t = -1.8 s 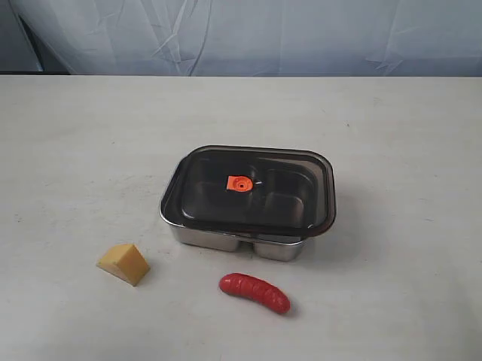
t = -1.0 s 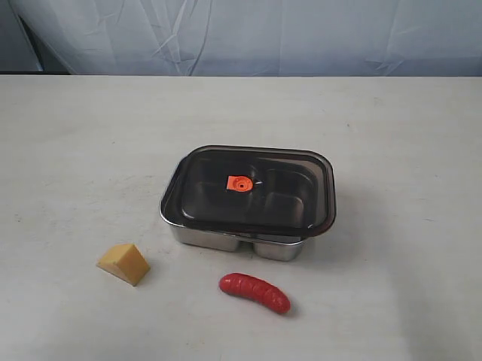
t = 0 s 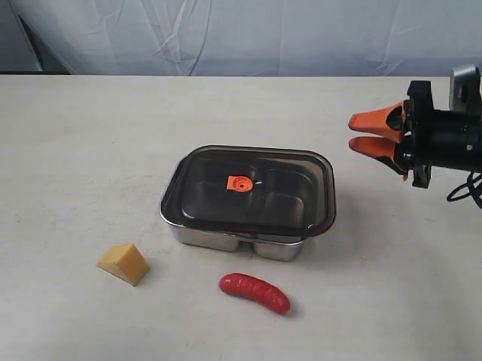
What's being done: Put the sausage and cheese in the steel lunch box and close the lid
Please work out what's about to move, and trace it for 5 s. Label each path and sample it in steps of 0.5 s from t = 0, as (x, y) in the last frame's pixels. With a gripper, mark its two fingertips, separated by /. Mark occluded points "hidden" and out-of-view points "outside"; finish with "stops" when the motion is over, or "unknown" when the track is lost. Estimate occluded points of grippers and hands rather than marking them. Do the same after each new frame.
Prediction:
dark transparent lid with orange valve: (255, 191) (255, 191) (255, 191) (255, 191) (255, 191) (257, 183) (263, 137) (321, 103) (399, 155) (394, 204) (391, 229)
robot's right gripper: (348, 120)/(353, 143) (339, 156)/(345, 177) (321, 170)/(327, 189) (319, 170)/(325, 189) (318, 182)/(322, 194) (319, 183)/(321, 191) (330, 130)/(332, 137) (408, 47)/(417, 48) (413, 157)/(417, 145) (400, 260)/(403, 245) (350, 296)/(366, 265)

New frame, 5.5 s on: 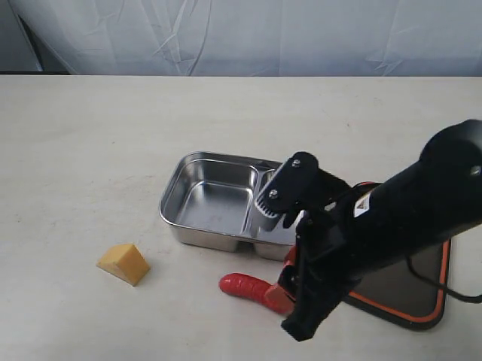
red sausage: (255, 291) (255, 291) (248, 272) (229, 223) (210, 175) (213, 178) (221, 194) (224, 201) stops
robot's right gripper: (274, 304)/(292, 264) (254, 302)/(275, 268) (255, 308)/(277, 275) (260, 316)/(274, 295) (221, 221)/(238, 201) (193, 178)/(211, 162) (203, 191)/(232, 169) (138, 201)/(164, 166) (115, 267)/(136, 227) (110, 270)/(135, 234) (113, 269)/(131, 244)

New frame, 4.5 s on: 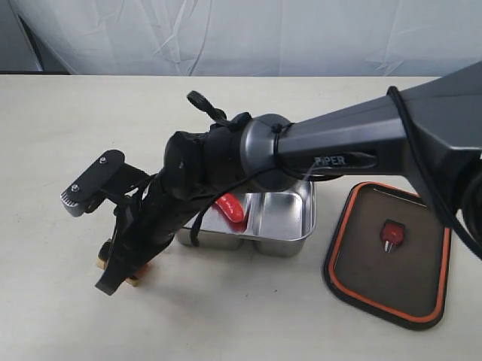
yellow cheese wedge: (124, 264) (124, 262) (102, 205) (189, 154) (262, 191) (278, 214) (282, 224) stops
robot's right gripper: (110, 270)/(135, 234) (113, 269)/(131, 244) (92, 225)/(111, 199) (183, 150)/(204, 130) (255, 198)/(277, 180) (277, 196)/(300, 178) (288, 199)/(313, 182) (419, 244)/(465, 241) (428, 271)/(472, 279) (420, 295)/(460, 301) (441, 299)/(446, 299)

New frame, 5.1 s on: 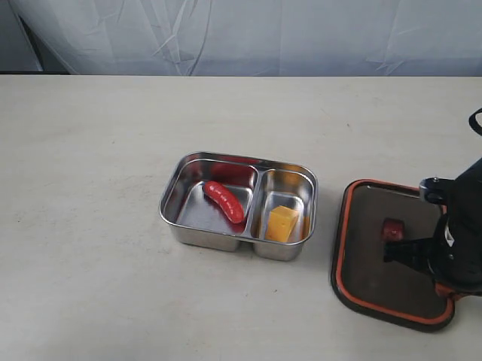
dark transparent lid with orange valve: (394, 254) (411, 215) (437, 174) (403, 166) (370, 159) (340, 152) (324, 151) (309, 149) (303, 139) (298, 124) (255, 116)
robot's left gripper: outside outside outside outside outside (149, 103)/(171, 95) (213, 104)/(252, 99) (246, 114)/(287, 113) (268, 113)/(281, 113) (260, 99)/(273, 103) (207, 76)/(211, 91)
robot's right gripper: (444, 295)/(448, 296) (463, 259)/(467, 260) outside outside (436, 191)/(440, 191) (408, 185)/(412, 184) (399, 173)/(402, 172) (377, 178)/(380, 177) (371, 178)/(373, 177) (368, 185)/(400, 172) (414, 173)/(451, 159)

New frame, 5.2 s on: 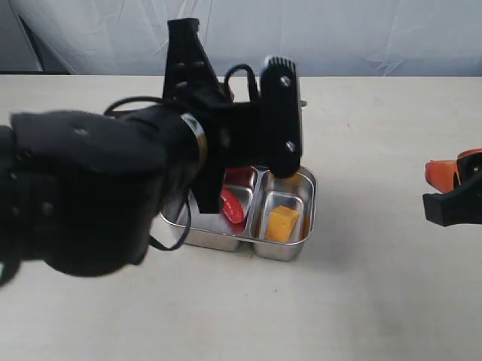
dark transparent lid with orange valve: (237, 113) (236, 138) (235, 163) (235, 181) (237, 190) (239, 199) (240, 205) stops
robot's left gripper: (228, 99)/(230, 114) (267, 152)/(267, 165) (261, 168)/(260, 180) (264, 187)/(263, 198) (255, 182)/(253, 227) (236, 194)/(234, 241) (223, 194)/(224, 243) (203, 182)/(208, 233) (147, 213)/(147, 213) (115, 199)/(116, 199) (99, 187)/(99, 187)
robot's right gripper: (427, 173)/(466, 161) (474, 161)/outside outside outside outside outside outside outside (418, 224)/(418, 224) (343, 266)/(343, 266) (314, 285)/(314, 285)

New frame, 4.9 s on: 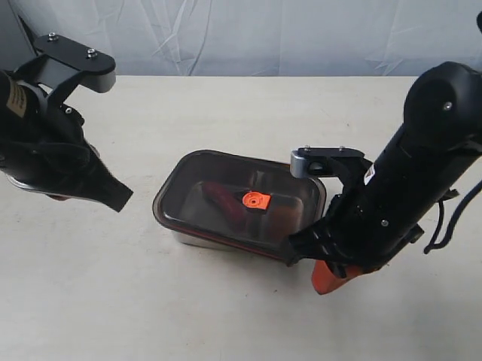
dark transparent lid with orange valve: (240, 205) (240, 204) (234, 189) (231, 179) (231, 188) (232, 193) stops
robot's left gripper: (101, 189)/(101, 189) (93, 181)/(93, 181) (93, 181)/(93, 181) (90, 222)/(90, 222) (119, 198)/(119, 198) (185, 165)/(186, 165) (191, 206)/(192, 206) (168, 163)/(169, 163) outside outside outside
robot's right gripper: (318, 287)/(318, 287) (302, 269)/(302, 269) (307, 255)/(307, 255) (306, 217)/(306, 217) (306, 200)/(306, 200) (289, 175)/(289, 175) (286, 205)/(286, 205) (302, 168)/(302, 168) (446, 73)/(446, 73) (473, 173)/(473, 173) outside

